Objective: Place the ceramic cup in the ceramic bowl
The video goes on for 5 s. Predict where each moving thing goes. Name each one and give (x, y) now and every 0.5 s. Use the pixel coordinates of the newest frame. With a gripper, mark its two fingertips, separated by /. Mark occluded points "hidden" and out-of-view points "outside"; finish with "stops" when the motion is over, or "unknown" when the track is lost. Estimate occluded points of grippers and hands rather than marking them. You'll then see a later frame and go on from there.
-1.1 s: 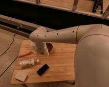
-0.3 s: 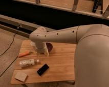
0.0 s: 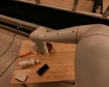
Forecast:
robot's right gripper: (38, 57)/(49, 56) (38, 57)/(49, 56) (38, 57)/(49, 56) (38, 57)/(49, 56) (37, 56)/(47, 55) (38, 52)/(48, 50) (37, 47)/(46, 44) (36, 42)/(45, 40) (36, 44)/(45, 42) (35, 44)/(44, 43) (35, 45)/(43, 43)

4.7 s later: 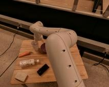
white cup: (35, 46) (35, 45) (35, 45) (35, 45) (37, 41) (42, 41) (45, 43) (46, 44) (46, 46) (46, 46) (46, 46)
robot's right gripper: (35, 45)/(44, 43) (35, 45)/(41, 44) (38, 45)/(39, 44) (37, 43)/(38, 43) (40, 40)/(40, 40) (46, 40)/(47, 40) (49, 42)/(49, 42) (50, 44)/(51, 44) (50, 45)/(51, 45) (48, 46)/(51, 46) (45, 46)/(53, 45)

